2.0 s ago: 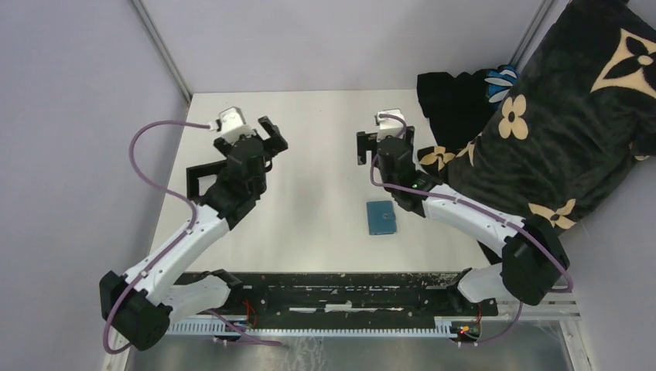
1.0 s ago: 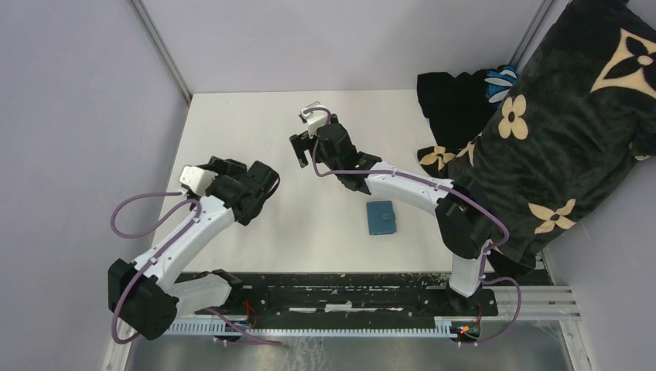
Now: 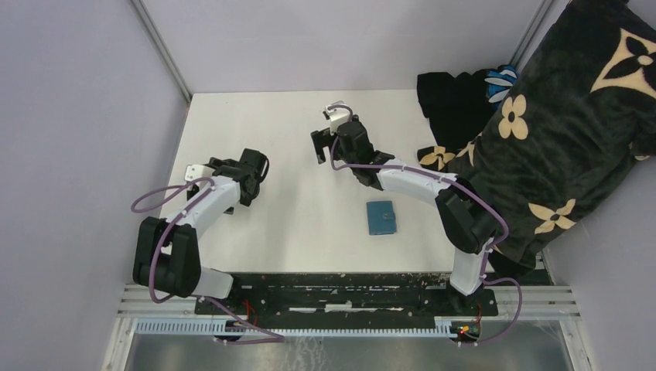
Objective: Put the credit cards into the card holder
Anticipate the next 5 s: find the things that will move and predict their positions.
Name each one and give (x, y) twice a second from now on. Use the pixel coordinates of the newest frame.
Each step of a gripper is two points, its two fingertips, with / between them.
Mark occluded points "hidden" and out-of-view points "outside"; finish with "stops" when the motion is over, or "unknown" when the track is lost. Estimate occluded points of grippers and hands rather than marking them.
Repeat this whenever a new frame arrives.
black card box: (212, 180) (212, 180) (212, 180) (235, 174) (258, 167) (284, 160) (304, 157) (312, 158) stops
robot's left gripper: (217, 203)/(222, 176) (220, 204)/(225, 181) (224, 204)/(227, 192) (224, 201)/(225, 198) (240, 193)/(242, 191) (273, 180)/(275, 178) (291, 172)/(293, 171) (295, 178)/(303, 176) (299, 180)/(313, 175) (310, 201)/(323, 196) (317, 209)/(329, 204)
robot's right gripper: (318, 145)/(344, 133) (319, 145)/(345, 135) (324, 144)/(349, 135) (329, 147)/(355, 139) (345, 150)/(372, 144) (377, 158)/(403, 157) (396, 173)/(424, 174) (389, 201)/(418, 199) (379, 215)/(407, 210) (381, 220)/(407, 214) (379, 215)/(406, 210)

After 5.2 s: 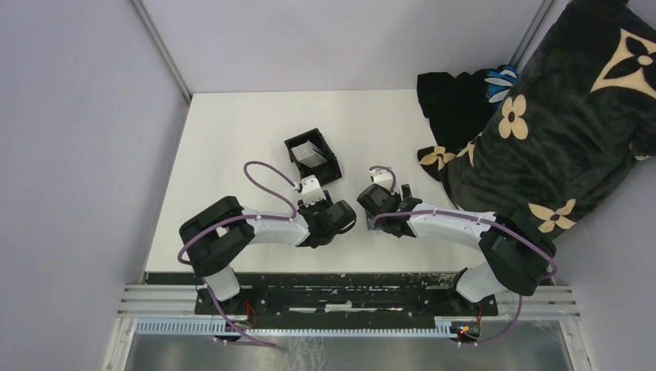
robot's left gripper: (316, 211)/(328, 207) (320, 210)/(331, 205) (327, 207)/(337, 202) (337, 201)/(349, 195) (348, 196)/(358, 190) (357, 198)/(367, 193) (361, 196)/(363, 195) stops
robot's right gripper: (379, 215)/(405, 209) (378, 211)/(404, 205) (375, 207)/(397, 202) (373, 204)/(394, 200) (372, 205)/(393, 200) (372, 205)/(392, 200) (371, 204)/(391, 200) (372, 203)/(389, 199) (374, 201)/(383, 199) (379, 200)/(384, 199) (385, 201)/(387, 200)

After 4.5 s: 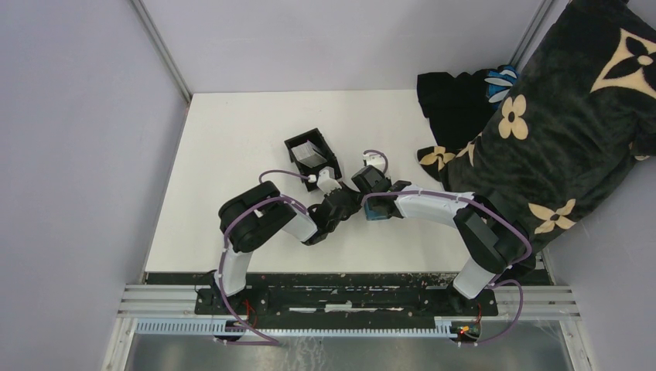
blue card holder: (376, 203) (379, 204) (381, 204) (380, 205) (360, 208) (348, 209) stops
robot's left gripper: (363, 196)/(364, 196) (367, 197)/(367, 197) (369, 198)/(369, 198) (367, 198)/(367, 197) (347, 203)/(347, 203) (327, 206)/(330, 205) (306, 214)/(312, 210) (285, 211)/(298, 203) (266, 187)/(277, 174) (276, 178)/(282, 171) (281, 177)/(285, 172)
robot's right gripper: (380, 200)/(384, 200) (386, 201)/(388, 201) (389, 201)/(390, 201) (398, 199)/(398, 199) (395, 204)/(396, 205) (386, 208)/(392, 207) (365, 195)/(374, 193) (334, 176)/(358, 169) (300, 142)/(320, 131) (302, 142)/(319, 134) (302, 148)/(317, 142)

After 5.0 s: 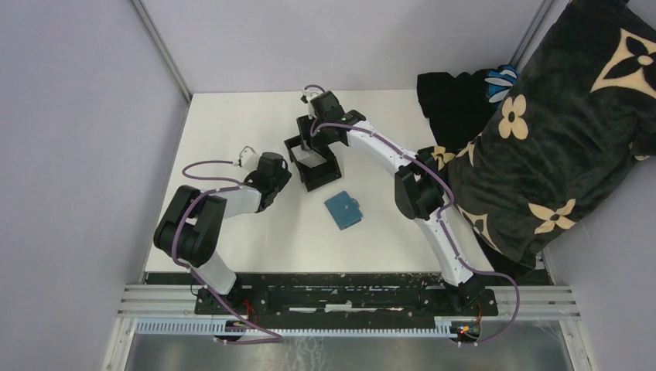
white credit card: (309, 155) (309, 155) (309, 156) (309, 156) (309, 156) (309, 155) (320, 156) (337, 169) (342, 194) (347, 220) (347, 226)
robot's left gripper: (281, 177)/(286, 171) (286, 175)/(290, 170) (287, 173)/(290, 169) (287, 173)/(290, 169) (287, 173)/(290, 168) (287, 172)/(290, 168) (285, 172)/(289, 167) (297, 181)/(307, 173) (317, 193)/(325, 191) (338, 206)/(342, 209) (342, 215)/(344, 220)
robot's right gripper: (302, 148)/(317, 143) (302, 148)/(313, 146) (302, 150)/(310, 148) (304, 150)/(310, 149) (305, 149)/(309, 148) (310, 149)/(313, 148) (320, 147)/(320, 147) (340, 159)/(340, 159) (356, 205)/(356, 205) (354, 214)/(354, 214) (351, 215)/(351, 215)

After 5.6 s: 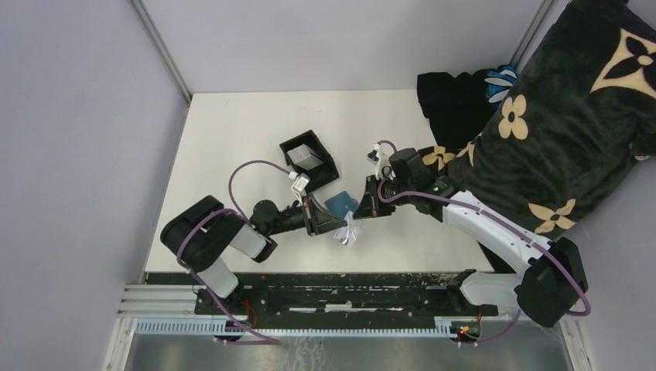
white credit card: (347, 231) (345, 221) (342, 211) (341, 206) (341, 205) (343, 202) (348, 196) (354, 198) (358, 199) stops
robot's left gripper: (347, 223)/(347, 223) (339, 217)/(339, 217) (333, 205)/(333, 205) (335, 201)/(335, 201) (337, 199)/(337, 199) (332, 208)/(335, 204) stops
robot's right gripper: (354, 215)/(354, 215) (361, 200)/(371, 198) (353, 203)/(363, 203) (345, 201)/(353, 201) (343, 201)/(346, 202) (345, 203)/(345, 203) (350, 193)/(350, 193) (355, 199)/(355, 199) (360, 197)/(360, 197) stops

